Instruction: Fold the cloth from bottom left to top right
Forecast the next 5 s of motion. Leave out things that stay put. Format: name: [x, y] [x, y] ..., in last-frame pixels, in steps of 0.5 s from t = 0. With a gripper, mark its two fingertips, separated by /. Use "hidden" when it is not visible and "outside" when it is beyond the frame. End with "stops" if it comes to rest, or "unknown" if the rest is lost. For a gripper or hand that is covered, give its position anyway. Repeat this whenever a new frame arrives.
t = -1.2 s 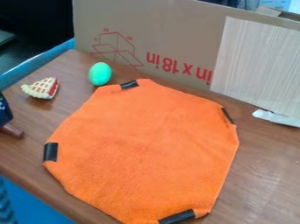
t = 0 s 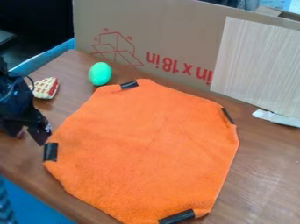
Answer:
orange cloth with black tape: [143, 151] [143, 151] [143, 151] [138, 151] [127, 153] [129, 154] [135, 154] [147, 151] [160, 147] [174, 144] [182, 142]
black robot gripper: [13, 136]/[41, 145] [18, 145]/[48, 152] [24, 151]/[52, 159] [37, 155]/[49, 159] [30, 157]/[36, 158] [50, 143]/[55, 144] [86, 130]/[91, 132] [145, 120]/[149, 121] [175, 121]/[186, 123] [198, 125]/[217, 128] [212, 127]/[236, 131]

